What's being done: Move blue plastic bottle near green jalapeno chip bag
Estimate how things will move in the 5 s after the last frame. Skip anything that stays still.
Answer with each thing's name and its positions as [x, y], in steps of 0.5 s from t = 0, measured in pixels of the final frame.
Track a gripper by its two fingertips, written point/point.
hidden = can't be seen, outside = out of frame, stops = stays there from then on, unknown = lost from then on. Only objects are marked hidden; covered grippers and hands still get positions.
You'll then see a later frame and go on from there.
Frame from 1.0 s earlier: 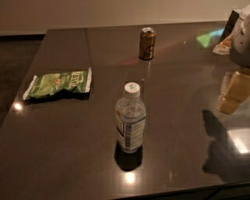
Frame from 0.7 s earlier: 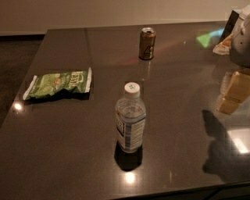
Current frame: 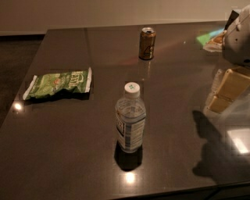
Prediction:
clear plastic bottle with blue label: [130, 119] [130, 119] [130, 119] [130, 119] [130, 119] [130, 118] [128, 116] [124, 102] [116, 87] [106, 79] [100, 75]
robot gripper: [207, 115]/[204, 48] [187, 121]/[182, 52] [168, 130]/[160, 59] [151, 138]/[144, 67] [143, 144]/[134, 72] [133, 135]/[129, 83] [127, 125]/[127, 90] [122, 111]/[124, 77] [112, 94]/[115, 63] [100, 85]/[105, 58] [92, 79]/[98, 58]

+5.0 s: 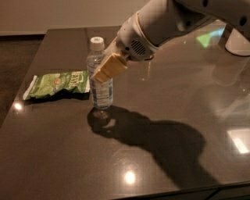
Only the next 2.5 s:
robot gripper: [92, 79]/[98, 58] [89, 78]/[96, 59] [88, 79]/[95, 62] [87, 84]/[99, 55] [86, 88]/[103, 47] [86, 91]/[105, 43]

